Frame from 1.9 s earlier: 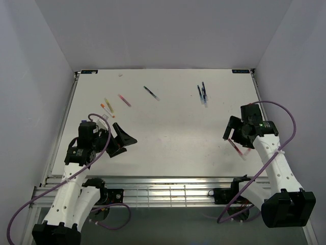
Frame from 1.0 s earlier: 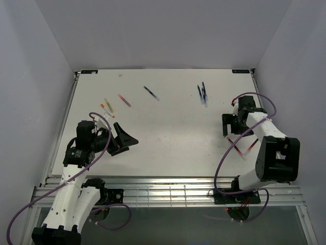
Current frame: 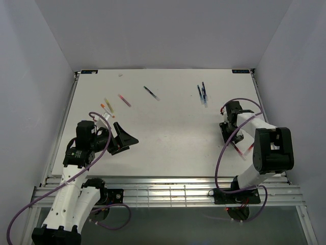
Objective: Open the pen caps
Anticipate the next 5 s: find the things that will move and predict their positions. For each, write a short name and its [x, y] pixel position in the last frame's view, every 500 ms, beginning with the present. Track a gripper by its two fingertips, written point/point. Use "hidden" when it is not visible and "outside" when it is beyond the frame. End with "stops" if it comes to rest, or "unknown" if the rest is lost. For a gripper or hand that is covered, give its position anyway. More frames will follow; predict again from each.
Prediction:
pink pen: [235, 147] [230, 149] [218, 148] [189, 138] [170, 132] [166, 130] [164, 130] [162, 131] [160, 131] [159, 130] [161, 125]
clear pen cap: [242, 156] [235, 160] [221, 159] [190, 151] [169, 145] [165, 144] [163, 144] [161, 145] [160, 144] [159, 143] [157, 142]
robot's left gripper: [129, 146]/[138, 140] [129, 147]/[138, 141] [129, 145]/[137, 141] [136, 142]/[140, 140] [150, 140]/[157, 139] [158, 143]/[164, 142] [162, 144]/[165, 143] [163, 144]/[164, 144] [162, 144]/[163, 144] [160, 144]/[162, 144] [159, 147]/[160, 147]
robot's right gripper: [227, 145]/[234, 143] [227, 145]/[228, 144] [215, 143]/[215, 143] [180, 130]/[180, 130] [168, 126]/[168, 126] [165, 124]/[165, 124] [164, 125]/[164, 125] [159, 128]/[164, 129] [158, 135]/[161, 135] [157, 136]/[157, 136] [152, 108]/[153, 108]

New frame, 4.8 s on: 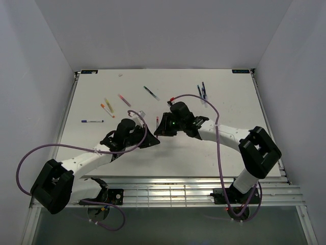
pink pen: [157, 129] [167, 119] [176, 112] [179, 115] [179, 113] [178, 112] stops
clear pen cap: [157, 142] hidden hidden hidden hidden [152, 116] [152, 116] [152, 116] hidden hidden hidden
robot's left gripper: [159, 143]/[160, 143] [156, 145]/[157, 145] [154, 120]/[156, 120] [148, 115]/[150, 115] [151, 115]/[152, 115] [150, 116]/[151, 115] [148, 115]/[153, 114] [146, 115]/[152, 113] [147, 107]/[154, 105] [160, 123]/[167, 122] [163, 126]/[169, 125]
robot's right gripper: [155, 132]/[156, 132] [158, 104]/[159, 104] [177, 116]/[177, 116] [179, 120]/[179, 120] [179, 117]/[180, 117] [177, 116]/[179, 117] [175, 116]/[179, 116] [178, 112]/[184, 112] [206, 109]/[218, 113] [245, 126]/[256, 134] [247, 137]/[257, 144]

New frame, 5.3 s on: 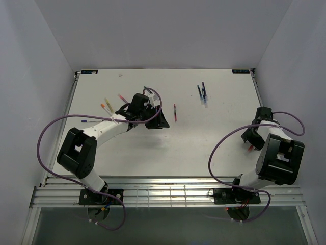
orange pen: [253, 144] [251, 139] [232, 125] [187, 116] [177, 118] [175, 118] [173, 119] [171, 119] [172, 110] [174, 98] [179, 105]
clear pen cap: [247, 153] [244, 147] [226, 137] [187, 129] [177, 131] [174, 132] [172, 132] [169, 132] hidden hidden hidden
robot's left gripper: [163, 127]/[169, 126] [162, 130]/[168, 129] [164, 128]/[169, 127] [166, 133]/[172, 133] [170, 134]/[176, 134] [172, 136]/[178, 135] [174, 135]/[177, 135] [172, 136]/[174, 136] [168, 140]/[169, 140] [161, 135]/[163, 135] [142, 113]/[144, 112]
robot's right gripper: [246, 142]/[255, 149] [249, 142]/[251, 143] [230, 130]/[230, 130] [186, 118]/[186, 118] [177, 120]/[177, 120] [174, 120]/[175, 120] [172, 121]/[172, 121] [170, 121]/[170, 121] [170, 111]/[170, 111] [174, 101]/[174, 101] [179, 108]/[179, 108]

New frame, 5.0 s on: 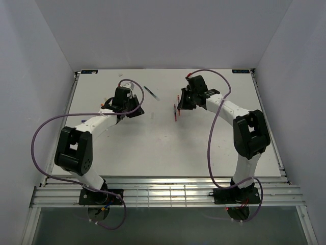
orange pen: [179, 105] [181, 110] [181, 110] [181, 111] [181, 110] [180, 111] [178, 112] stops
robot's left gripper: [142, 113]/[144, 112] [145, 112]/[147, 112] [147, 114]/[149, 114] [147, 115]/[150, 114] [147, 115]/[151, 114] [148, 115]/[151, 114] [148, 113]/[151, 112] [147, 114]/[151, 113] [148, 106]/[152, 105] [155, 111]/[158, 110] [158, 113]/[161, 111]
robot's right gripper: [179, 108]/[179, 108] [181, 112]/[181, 112] [181, 113]/[181, 113] [182, 112]/[182, 112] [181, 111]/[181, 112] [180, 112]/[180, 112] [177, 114]/[178, 114] [175, 114]/[178, 115] [185, 102]/[189, 103] [205, 87]/[210, 88] [203, 85]/[207, 86]

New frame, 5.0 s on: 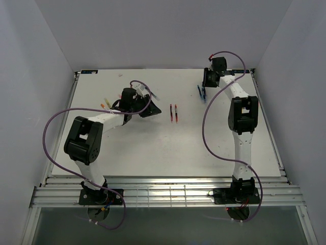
purple pen: [205, 90] [205, 90] [204, 90] [203, 89] [201, 96] [199, 102] [187, 120] [180, 127] [178, 128] [176, 127] [175, 126]
clear pen cap: [207, 98] [207, 98] [206, 98] [204, 98] [202, 105] [200, 113] [188, 133] [180, 140] [177, 141] [176, 140] [174, 139]
robot's left gripper: [158, 113]/[161, 111] [159, 112]/[162, 111] [159, 112]/[162, 111] [159, 113]/[162, 112] [159, 114]/[162, 113] [164, 117]/[167, 116] [169, 130]/[173, 130] [173, 137]/[177, 136] [174, 141]/[178, 140] stops
robot's right gripper: [203, 86]/[207, 86] [202, 84]/[205, 85] [202, 84]/[204, 84] [202, 84]/[203, 84] [207, 81]/[207, 81] [214, 74]/[214, 74] [184, 118]/[184, 118] [180, 119]/[180, 119] [178, 118]/[178, 119] [176, 117]/[177, 117] [175, 116]/[175, 116]

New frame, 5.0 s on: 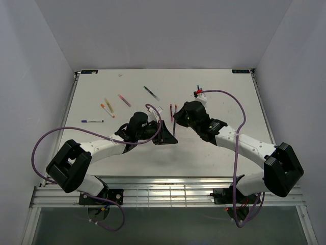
purple pen: [175, 126] [175, 126] [173, 126] [171, 113] [175, 96] [179, 98] [182, 109] [182, 110] [180, 111] stops
clear pen cap: [174, 139] [174, 139] [173, 139] hidden hidden hidden [146, 117] stops
robot's left gripper: [176, 142]/[178, 141] [176, 143]/[177, 142] [175, 143]/[176, 143] [172, 139]/[173, 138] [163, 141]/[164, 141] [141, 117]/[142, 116] [145, 115]/[146, 114] stops
robot's right gripper: [175, 116]/[175, 116] [172, 117]/[176, 118] [171, 122]/[173, 123] [171, 117]/[171, 117] [176, 83]/[176, 83] [181, 102]/[181, 102] [181, 109]/[181, 109] [180, 109]/[180, 109] [179, 110]/[179, 110] [178, 109]/[180, 110] [184, 97]/[187, 97]

